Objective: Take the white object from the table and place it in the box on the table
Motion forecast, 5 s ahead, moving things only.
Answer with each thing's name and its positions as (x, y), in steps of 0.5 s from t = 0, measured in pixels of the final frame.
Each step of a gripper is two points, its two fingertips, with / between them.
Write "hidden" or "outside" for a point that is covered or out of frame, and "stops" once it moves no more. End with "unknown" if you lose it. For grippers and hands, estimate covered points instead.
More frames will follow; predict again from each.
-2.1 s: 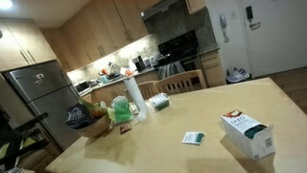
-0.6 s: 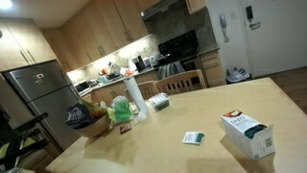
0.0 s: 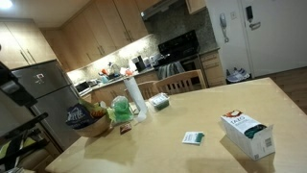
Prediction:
gripper: (31, 101)/(34, 104) (64, 61)/(59, 72) (98, 57)/(87, 68) (106, 51)/(101, 66) (148, 48)/(138, 60) (175, 55)/(157, 63) (200, 69)/(180, 75) (202, 69)/(182, 75) (201, 81)/(183, 85) (205, 108)/(187, 110) (209, 118)/(189, 120)

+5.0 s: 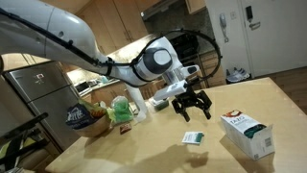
gripper: (209, 118)/(189, 120) (209, 118)/(189, 121) (200, 124)/(181, 127) (202, 125)/(182, 129) (205, 128)/(186, 130) (207, 135)/(187, 136) (207, 136)/(187, 136) (213, 137)/(192, 136) (212, 136)/(192, 135) stops

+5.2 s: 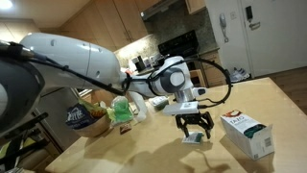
white and green tea packet: (193, 138) (193, 138) (193, 137) (194, 137) (195, 137) (195, 137) (194, 136) (193, 134) (196, 118) (197, 114) (199, 114)
gripper: (209, 137)/(189, 136) (208, 138)/(189, 137) (211, 135)/(191, 134) (210, 137)/(193, 136) (205, 137)/(196, 136) (206, 136)/(195, 136) (202, 137)/(199, 137) (199, 135)/(198, 135) (202, 118)/(202, 118) (204, 113)/(203, 114) (206, 114)/(206, 115)

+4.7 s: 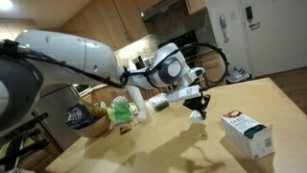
white and green tea packet: (198, 115) (200, 113) (199, 112) (199, 112) (208, 99) (232, 96) (242, 101) (243, 108) (245, 112) (244, 116) (243, 119)
gripper: (204, 115)/(204, 115) (208, 112)/(207, 112) (207, 112)/(206, 112) (206, 113)/(205, 113) (213, 96)/(213, 96) (241, 91)/(240, 92) (251, 93)/(250, 94) (248, 107)/(247, 108) (250, 106)/(250, 107) (251, 112)/(251, 113) (248, 118)/(247, 118)

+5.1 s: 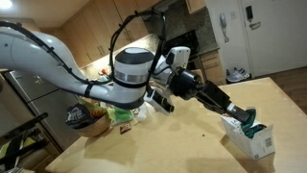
white and green tea packet: (243, 120) (256, 125) (257, 127) (253, 126) (249, 125) (246, 126) (245, 132) (243, 139) (242, 143) (243, 142) (246, 135)
gripper: (249, 118)/(249, 119) (263, 125)/(262, 125) (263, 126)/(262, 126) (262, 130)/(262, 130) (255, 127)/(255, 127) (248, 129)/(248, 129) (247, 133)/(247, 133) (245, 142)/(245, 142) (244, 147)/(244, 147) (244, 150)/(244, 150) (246, 147)/(246, 147)

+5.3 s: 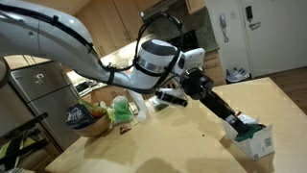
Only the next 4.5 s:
white and green tea packet: (248, 130) (249, 123) (251, 116) (252, 112) (252, 115) (251, 118) (251, 119) (254, 122) (257, 128) (260, 130)
gripper: (246, 133)/(246, 133) (247, 128)/(247, 128) (248, 125)/(248, 125) (254, 109)/(254, 109) (254, 111)/(254, 111) (251, 117)/(252, 118) (252, 122)/(252, 122) (255, 121)/(255, 121) (259, 128)/(259, 128) (263, 132)/(263, 132)

